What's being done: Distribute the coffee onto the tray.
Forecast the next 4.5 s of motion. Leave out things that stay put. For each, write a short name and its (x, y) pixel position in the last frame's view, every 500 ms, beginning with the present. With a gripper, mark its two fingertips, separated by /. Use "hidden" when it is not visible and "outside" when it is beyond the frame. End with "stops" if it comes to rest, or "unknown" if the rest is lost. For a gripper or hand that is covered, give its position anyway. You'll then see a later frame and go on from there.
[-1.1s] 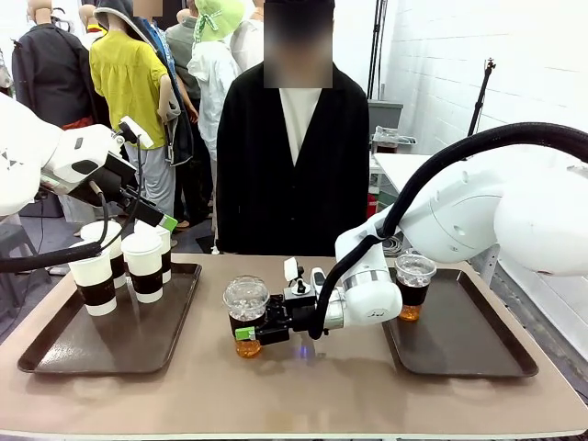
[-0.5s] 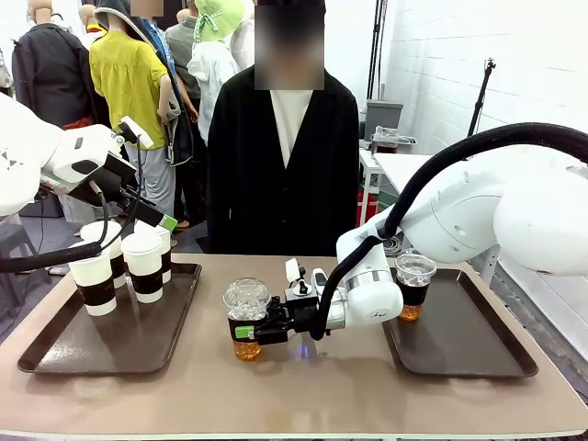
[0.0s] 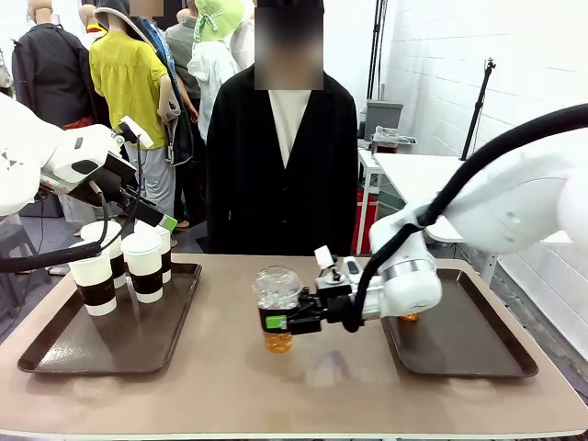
clear iced drink cup with black sleeve: (277, 310) (346, 304) (390, 299) (412, 307) (430, 315) (429, 317) stops
robot's right gripper: (262, 309)/(263, 323) (328, 302)/(333, 316) (376, 297)/(380, 310) (404, 297)/(408, 311) (414, 314)/(418, 329) (414, 316)/(417, 331) (413, 316)/(416, 330) (416, 314)/(420, 334) (420, 314)/(424, 333) (432, 319)/(435, 338)

